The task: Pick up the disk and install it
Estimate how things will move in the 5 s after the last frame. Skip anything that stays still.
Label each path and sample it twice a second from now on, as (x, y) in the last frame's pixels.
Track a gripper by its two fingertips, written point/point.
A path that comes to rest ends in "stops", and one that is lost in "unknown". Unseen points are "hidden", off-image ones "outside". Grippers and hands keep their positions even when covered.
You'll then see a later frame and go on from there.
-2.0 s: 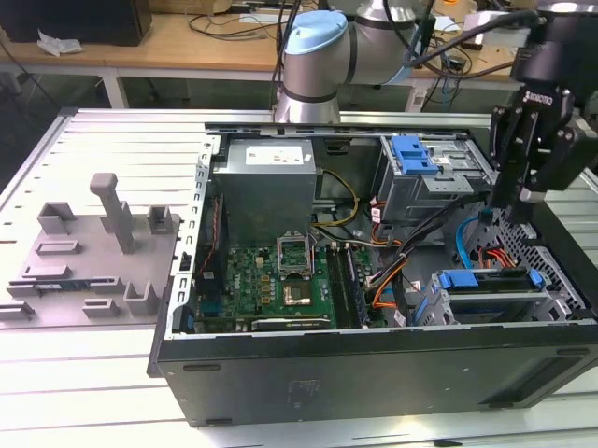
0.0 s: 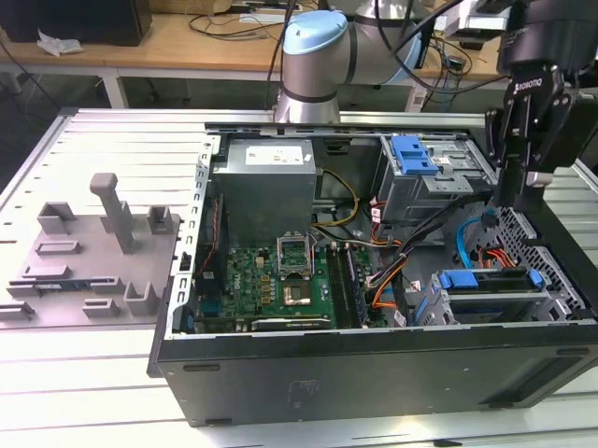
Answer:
gripper: (508, 205)/(527, 211) (499, 205)/(516, 210) (491, 205)/(507, 209) (488, 208)/(504, 212) (486, 211)/(501, 216) (485, 215)/(496, 219) (485, 217)/(493, 220) (485, 218)/(493, 220) stops

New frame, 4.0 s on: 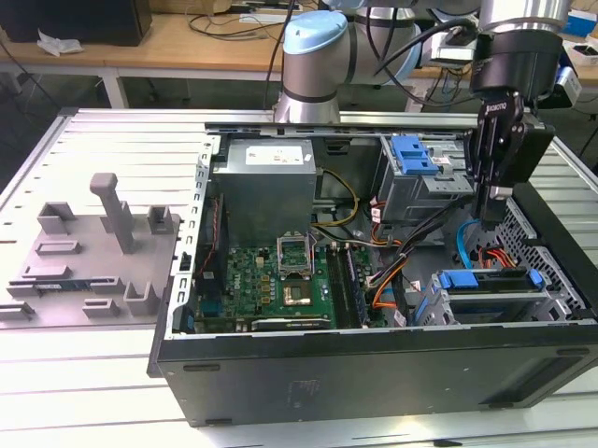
gripper: (484, 218)/(492, 221) (483, 219)/(491, 222) (486, 220)/(488, 222) (486, 220)/(489, 222) (489, 227)/(492, 228) (488, 231)/(491, 233) (486, 232)/(488, 234) (486, 234)/(489, 237) (488, 237)/(490, 240) (489, 240)/(491, 243) (494, 249)/(496, 253)

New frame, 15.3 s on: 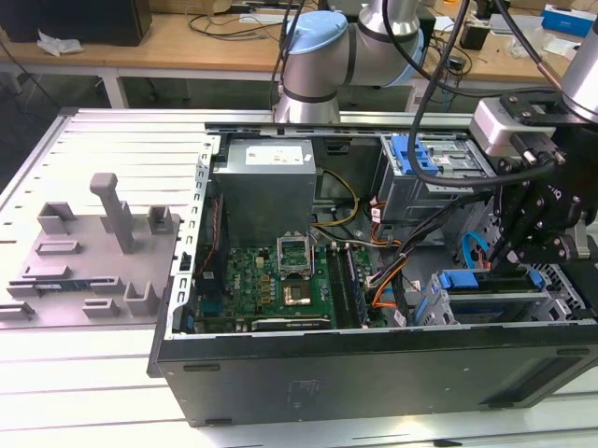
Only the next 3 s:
gripper: (500, 262)/(502, 267) (499, 263)/(501, 268) (498, 264)/(500, 269) (496, 266)/(499, 271) (497, 261)/(502, 271) (512, 235)/(521, 250) (518, 232)/(523, 240)

